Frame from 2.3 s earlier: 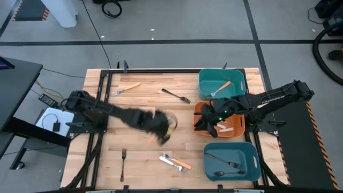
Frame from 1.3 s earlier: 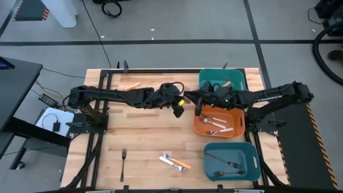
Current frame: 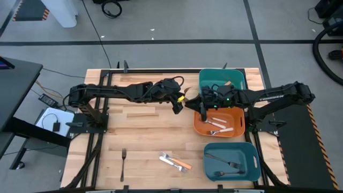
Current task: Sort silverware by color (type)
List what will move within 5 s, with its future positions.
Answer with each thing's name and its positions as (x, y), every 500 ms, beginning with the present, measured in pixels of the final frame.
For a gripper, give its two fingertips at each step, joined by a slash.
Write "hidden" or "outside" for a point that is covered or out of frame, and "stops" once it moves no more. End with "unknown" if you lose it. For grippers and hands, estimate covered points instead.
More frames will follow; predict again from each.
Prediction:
orange-handled fork: (185, 95) (185, 96) (185, 97) (185, 98) (194, 96) hidden (219, 92) stops
robot's left gripper: (185, 95)/(185, 95) (186, 100)/(186, 100) (186, 100)/(186, 100) (186, 98)/(186, 99) (186, 87)/(187, 90) (184, 79)/(185, 83) (180, 82)/(182, 85) (167, 80)/(170, 83) (143, 82)/(146, 85) (135, 91)/(136, 94) (131, 85)/(133, 87)
robot's right gripper: (185, 105)/(185, 103) (190, 94)/(191, 92) (189, 94)/(190, 92) (186, 93)/(186, 93) (187, 88)/(188, 88) (208, 73)/(208, 73) (219, 81)/(220, 79) (218, 77)/(220, 75) (216, 75)/(218, 72) (214, 76)/(216, 73) (213, 77)/(215, 75)

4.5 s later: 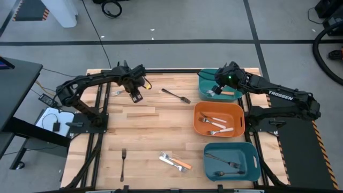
orange-handled fork: (126, 89) (126, 89) (127, 89) (128, 89) (127, 95) (132, 94) (152, 87) (177, 83) (180, 84) (180, 85) (191, 84)
robot's left gripper: (135, 91)/(136, 94) (131, 85)/(133, 87) (128, 87)/(130, 89) (127, 87)/(128, 90) (126, 96)/(127, 97) (131, 96)/(131, 97) (153, 89)/(154, 90) (177, 82)/(178, 84) (181, 84)/(181, 85) stops
robot's right gripper: (214, 76)/(216, 73) (213, 77)/(215, 75) (213, 77)/(215, 75) (213, 77)/(215, 75) (212, 75)/(214, 73) (209, 76)/(211, 74) (199, 76)/(200, 74) (193, 74)/(195, 71) (183, 80)/(183, 77) (176, 83)/(177, 80) (181, 79)/(182, 78)

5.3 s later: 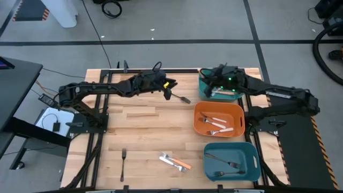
orange-handled fork: (208, 83) (211, 87) (213, 91) stops
robot's left gripper: (176, 81)/(178, 83) (172, 79)/(174, 81) (173, 86)/(174, 88) (171, 97)/(172, 99) (165, 125)/(165, 128) (169, 134)/(168, 138) (170, 141)/(170, 145) (165, 153)/(163, 157) (155, 153)/(153, 158) (151, 140)/(149, 145) (158, 131)/(157, 136)
robot's right gripper: (200, 78)/(201, 77) (215, 85)/(217, 82) (215, 84)/(217, 81) (208, 87)/(210, 85) (207, 86)/(209, 84) (206, 88)/(208, 85) (197, 99)/(197, 96) (182, 126)/(182, 123) (177, 152)/(177, 149) (180, 163)/(180, 160) (179, 163)/(180, 160)

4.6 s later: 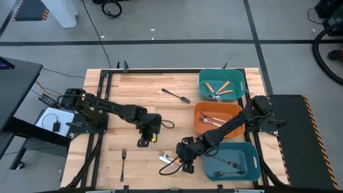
robot's left gripper: (153, 137)/(152, 142) (159, 131)/(158, 136) (159, 131)/(159, 136) (160, 131)/(160, 135) (160, 131)/(160, 136) (159, 130)/(159, 134) (159, 124)/(159, 128) stops
robot's right gripper: (180, 163)/(181, 159) (179, 164)/(179, 160) (177, 163)/(177, 160) (178, 165)/(178, 161) (179, 159)/(180, 157) (180, 159)/(181, 157) (183, 146)/(183, 146) (174, 159)/(175, 156) (178, 165)/(179, 162) (180, 165)/(181, 161) (182, 161)/(183, 159)

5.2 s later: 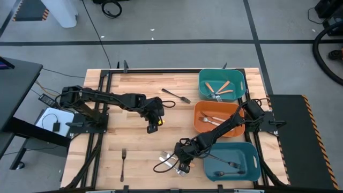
orange-handled fork: (179, 160) (181, 156) (180, 158) (178, 160) (176, 161) (175, 162) (178, 153) (212, 110) (221, 92) (220, 89) (218, 91)
robot's left gripper: (160, 121)/(160, 125) (160, 121)/(160, 125) (159, 118)/(160, 123) (160, 118)/(160, 122) (161, 117)/(161, 122) (161, 117)/(161, 122) (160, 118)/(160, 122) (161, 117)/(162, 121) (172, 100)/(173, 104) (165, 80)/(168, 84) (165, 82)/(167, 85)
robot's right gripper: (182, 160)/(183, 159) (182, 155)/(182, 155) (179, 161)/(179, 159) (183, 166)/(184, 163) (186, 169)/(187, 165) (186, 166)/(187, 165) (186, 162)/(187, 161) (209, 109)/(210, 107) (233, 85)/(234, 83) (232, 83)/(233, 81) (232, 81)/(233, 78)

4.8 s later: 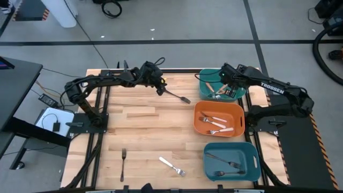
dark metal fork: (176, 96) (176, 96) (176, 96) (176, 96) (176, 96) (176, 96) (176, 96) (178, 96) (194, 91) (213, 85) (233, 79)
robot's left gripper: (165, 81)/(167, 84) (164, 83)/(167, 86) (164, 77)/(166, 80) (160, 74)/(162, 77) (160, 74)/(162, 77) (159, 73)/(161, 76) (159, 73)/(161, 76) (159, 73)/(161, 76) (159, 73)/(161, 76) (160, 74)/(162, 76) (161, 81)/(163, 84)
robot's right gripper: (232, 83)/(234, 80) (223, 76)/(225, 74) (191, 76)/(193, 74) (178, 82)/(179, 80) (177, 96)/(179, 94) (179, 97)/(180, 94) (177, 98)/(179, 94) (180, 99)/(181, 95) (180, 98)/(180, 97) (185, 72)/(185, 72) (224, 76)/(224, 76)

